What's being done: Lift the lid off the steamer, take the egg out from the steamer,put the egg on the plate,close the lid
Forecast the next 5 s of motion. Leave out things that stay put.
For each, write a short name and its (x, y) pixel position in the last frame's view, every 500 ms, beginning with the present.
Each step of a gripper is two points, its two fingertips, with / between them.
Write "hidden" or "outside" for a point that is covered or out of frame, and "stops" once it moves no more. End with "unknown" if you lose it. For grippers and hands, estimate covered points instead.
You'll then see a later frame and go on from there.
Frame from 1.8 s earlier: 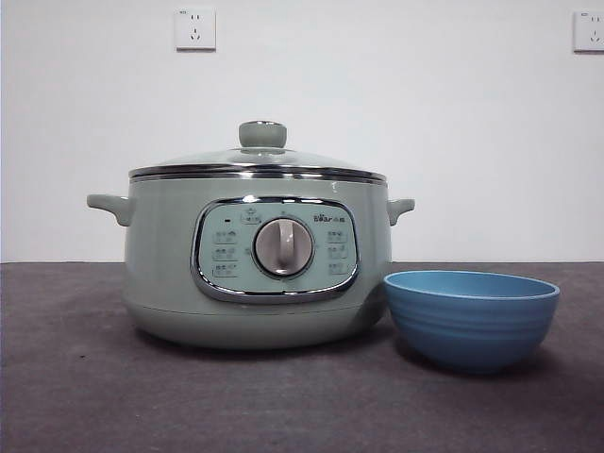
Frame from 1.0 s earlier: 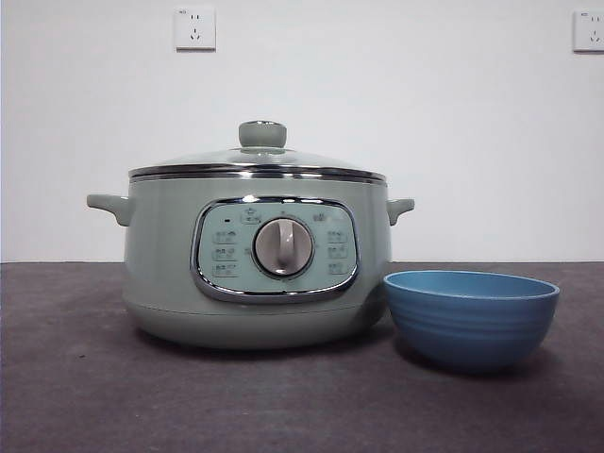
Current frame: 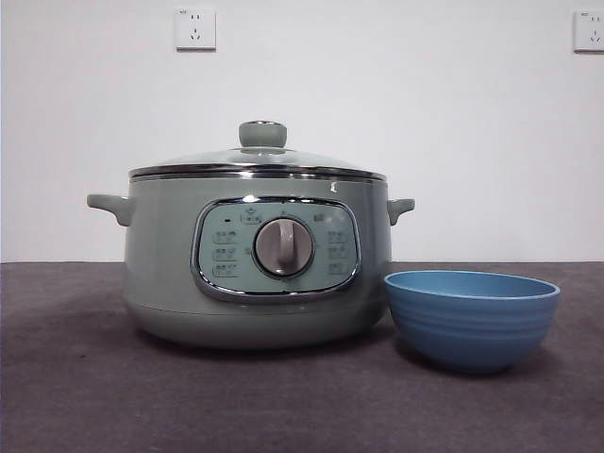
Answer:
glass lid with green knob: (258, 159) (258, 159) (258, 159) (258, 159) (258, 159) (258, 159) (258, 159) (258, 159) (254, 146) (203, 58) hidden
left gripper: outside outside outside outside (142, 46)/(197, 26) (205, 111)/(260, 83) (234, 144)/(292, 133) (247, 148)/(290, 144) (246, 128)/(286, 124) outside outside

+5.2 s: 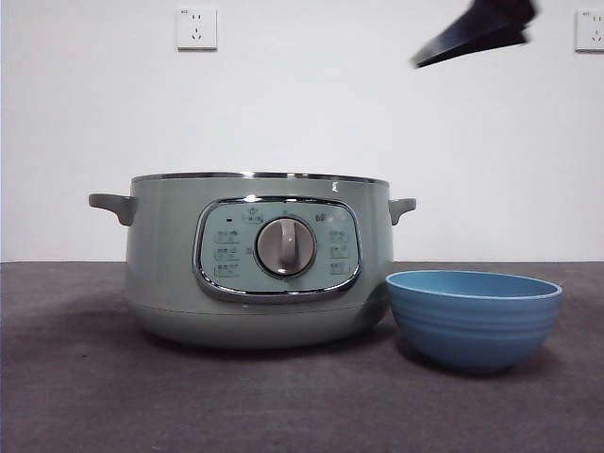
glass lid with green knob: hidden hidden hidden hidden hidden hidden hidden hidden (108, 0) (194, 60) (247, 142)
brown egg: hidden hidden hidden hidden (334, 53) (446, 72) (451, 282) hidden hidden hidden hidden
left gripper: outside outside outside outside outside outside outside outside outside (187, 33)/(230, 22) (241, 124)/(281, 121)
right gripper: (354, 0)/(412, 65) (248, 121)/(320, 161) (218, 243)/(289, 260) (231, 249)/(276, 259) (305, 55)/(354, 69) (418, 76)/(470, 75) (419, 295)/(468, 292) (426, 342)/(476, 341) (404, 163)/(486, 181) outside outside

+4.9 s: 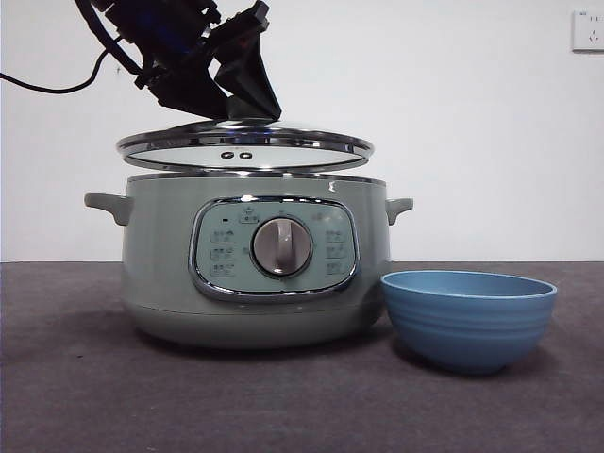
glass lid with green knob: (245, 141) (260, 155) stops
left gripper: (240, 121)/(279, 118) (253, 144)/(293, 141) (245, 148)/(290, 144) (220, 89)/(280, 71) outside outside outside outside outside outside outside

